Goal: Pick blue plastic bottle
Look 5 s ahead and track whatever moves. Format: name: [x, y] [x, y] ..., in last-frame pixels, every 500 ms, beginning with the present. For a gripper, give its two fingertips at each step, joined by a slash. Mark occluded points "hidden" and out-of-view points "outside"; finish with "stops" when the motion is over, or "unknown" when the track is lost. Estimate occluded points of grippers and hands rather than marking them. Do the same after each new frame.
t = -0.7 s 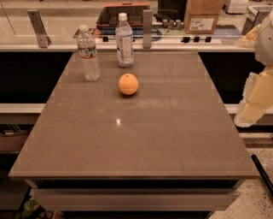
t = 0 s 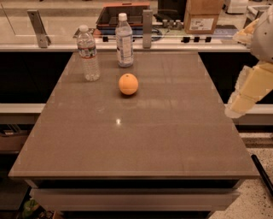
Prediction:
robot gripper: [231, 113]/[232, 98] [213, 99]/[216, 85] [196, 86]/[201, 74] [181, 75]/[188, 64] [166, 64]/[174, 53] [160, 59]/[168, 49] [151, 51]/[158, 42] [137, 46]/[145, 37] [123, 43]/[131, 36] [110, 42]/[118, 35] [109, 43]/[117, 35]

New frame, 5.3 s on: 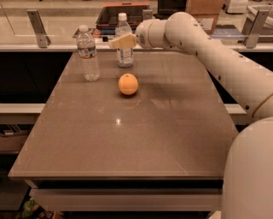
blue-tinted plastic bottle with white label: [125, 42] [125, 42] [125, 42] [125, 42] [125, 42] [125, 41] [124, 41] [124, 39] [124, 34] [126, 27] [128, 17]
robot gripper: [110, 44]/[117, 36] [113, 45]/[119, 37] [112, 43]/[119, 35] [111, 40]/[119, 33] [114, 36]/[120, 32] [115, 36]/[120, 32] [115, 36]/[119, 32] [114, 34]/[119, 30] [113, 30]/[119, 25] [114, 21]/[120, 17] [116, 11]/[122, 7]

